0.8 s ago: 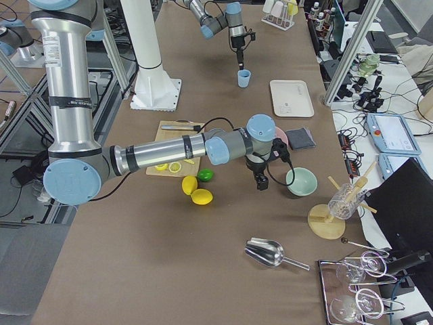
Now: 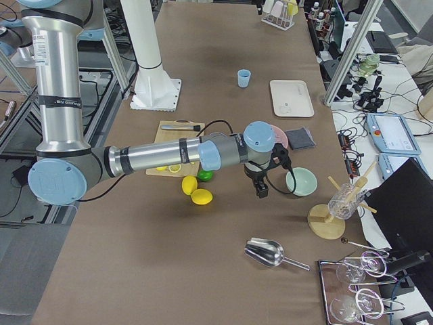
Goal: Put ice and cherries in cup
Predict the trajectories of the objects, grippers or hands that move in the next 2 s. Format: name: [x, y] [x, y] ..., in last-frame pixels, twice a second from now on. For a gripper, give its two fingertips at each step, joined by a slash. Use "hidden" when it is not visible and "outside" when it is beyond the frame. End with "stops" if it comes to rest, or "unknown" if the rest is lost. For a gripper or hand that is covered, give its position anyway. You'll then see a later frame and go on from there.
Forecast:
robot's left gripper: [259, 15]/[258, 19] [254, 2]/[251, 6] outside/[246, 3] outside outside
robot's right gripper: [250, 173]/[259, 193] [251, 178]/[262, 200] stops

